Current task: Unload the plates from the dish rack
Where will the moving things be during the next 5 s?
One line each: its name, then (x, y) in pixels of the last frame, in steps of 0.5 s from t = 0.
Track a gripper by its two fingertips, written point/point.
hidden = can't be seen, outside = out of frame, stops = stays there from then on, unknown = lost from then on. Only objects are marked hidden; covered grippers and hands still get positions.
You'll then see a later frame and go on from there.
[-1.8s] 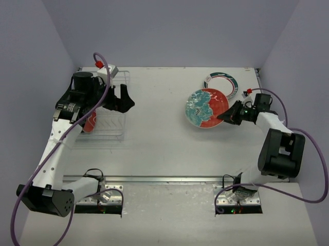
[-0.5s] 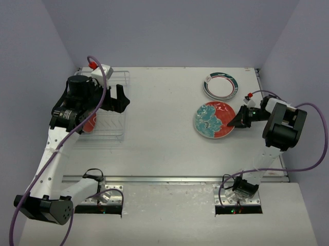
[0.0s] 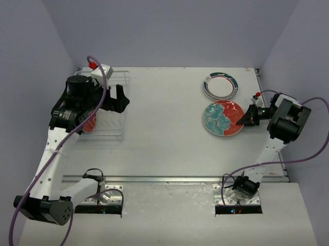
red and teal floral plate: (87, 114) (87, 114) (87, 114) (87, 114) (87, 114) (87, 114) (88, 113) (88, 111) (92, 95) (113, 91) (137, 121)
robot's left gripper: (111, 94)/(129, 101) (111, 94)/(129, 101) (101, 92)/(121, 97) (86, 95)/(102, 96) (74, 99)/(90, 100) (73, 100)/(89, 101) (78, 107)/(89, 108) (83, 108)/(85, 108) (76, 83)/(78, 84) (118, 99)/(119, 100) (136, 119)/(136, 120)
robot's right gripper: (237, 124)/(237, 125) (238, 126)/(240, 129) (244, 119)/(253, 120) (225, 101)/(242, 95) (218, 107)/(235, 99) (219, 107)/(235, 99) (216, 110)/(232, 102) (214, 111)/(229, 104) (210, 112)/(224, 106) (189, 121)/(196, 111) (172, 133)/(175, 124)

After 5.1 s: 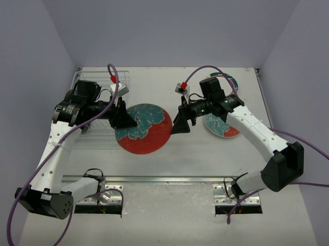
red and teal floral plate: (143, 129) (143, 131) (160, 120) (201, 110) (225, 112) (227, 117) (228, 118) stops
robot's left gripper: (136, 122)/(137, 123) (136, 124)/(137, 126) (133, 115)/(140, 128) (121, 99)/(135, 110) (120, 100)/(135, 110) (120, 102)/(135, 111) (120, 102)/(135, 111) (119, 102)/(134, 111) (118, 102)/(133, 111) (116, 102)/(133, 110) (96, 98)/(117, 102)
robot's right gripper: (170, 132)/(173, 124) (165, 134)/(166, 132) (169, 131)/(169, 130) (217, 118)/(217, 118) (234, 125)/(234, 125) (236, 126)/(236, 126) (236, 126)/(239, 131) (235, 128)/(244, 133) (232, 130)/(243, 135) (227, 133)/(238, 137) (234, 136)/(246, 136)

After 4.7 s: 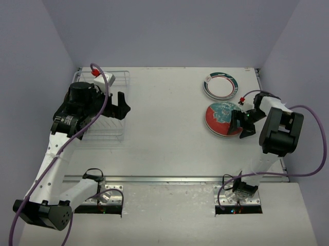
dark teal plate: (80, 112) (80, 112) (80, 112) (80, 112) (80, 112) (80, 112) (80, 111) (79, 107) (102, 97) (138, 110) (152, 127)
robot's left gripper: (112, 101)/(130, 108) (88, 96)/(110, 99) (62, 96)/(80, 97) (68, 100)/(79, 101) (70, 102)/(80, 103) (68, 104)/(77, 105) (70, 104)/(71, 104) (71, 102)/(71, 102) (77, 73)/(77, 73) (126, 99)/(126, 99) (140, 114)/(141, 114)
robot's right gripper: (228, 134)/(239, 138) (236, 133)/(249, 132) (224, 121)/(240, 116) (222, 126)/(237, 119) (221, 126)/(236, 119) (221, 127)/(236, 120) (220, 126)/(235, 119) (220, 126)/(235, 119) (220, 123)/(234, 117) (201, 125)/(208, 120) (177, 132)/(182, 126)

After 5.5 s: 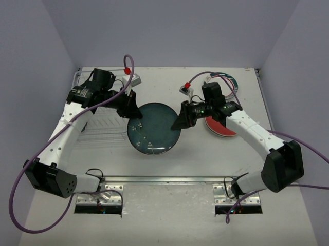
dark teal plate: (154, 129) (191, 116) (224, 110) (231, 114) (229, 117) stops
robot's left gripper: (143, 116)/(143, 116) (134, 103)/(146, 113) (126, 97)/(141, 106) (126, 98)/(141, 106) (126, 99)/(141, 107) (125, 101)/(141, 109) (118, 98)/(135, 106) (78, 93)/(98, 93) (59, 96)/(75, 97) (66, 102)/(71, 102) (69, 101)/(70, 101)
robot's right gripper: (171, 128)/(172, 127) (191, 127)/(191, 127) (236, 121)/(236, 121) (240, 123)/(240, 123) (236, 127)/(237, 127) (238, 123)/(244, 128) (238, 121)/(253, 123) (234, 112)/(250, 110) (223, 112)/(238, 106) (222, 116)/(237, 109) (221, 115)/(237, 108)

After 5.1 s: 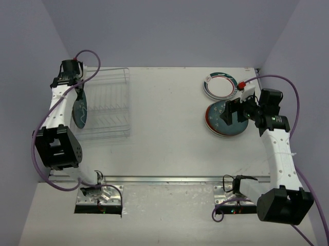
dark teal plate: (79, 108) (89, 83) (137, 102) (151, 124) (158, 122) (172, 119) (225, 110) (229, 113) (229, 115) stops
robot's left gripper: (72, 97)/(73, 98) (79, 69)/(79, 70) (131, 96)/(131, 97) (142, 112)/(142, 112) (144, 114)/(144, 114) (130, 95)/(144, 105) (122, 88)/(139, 97) (121, 90)/(138, 99) (121, 91)/(138, 100) (121, 93)/(138, 102) (120, 94)/(137, 103)
robot's right gripper: (221, 115)/(236, 108) (220, 114)/(236, 107) (206, 118)/(216, 113) (177, 130)/(183, 123) (169, 124)/(170, 123) (194, 120)/(194, 120) (238, 120)/(238, 120) (240, 123)/(241, 123) (240, 124)/(240, 124) (241, 123)/(241, 123) (240, 121)/(245, 128)

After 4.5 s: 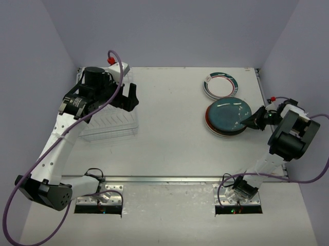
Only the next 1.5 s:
robot's left gripper: (121, 93)/(138, 102) (120, 94)/(137, 103) (115, 94)/(133, 104) (114, 100)/(132, 109)
robot's right gripper: (241, 123)/(241, 123) (240, 121)/(245, 128) (238, 123)/(248, 127) (238, 121)/(253, 123)

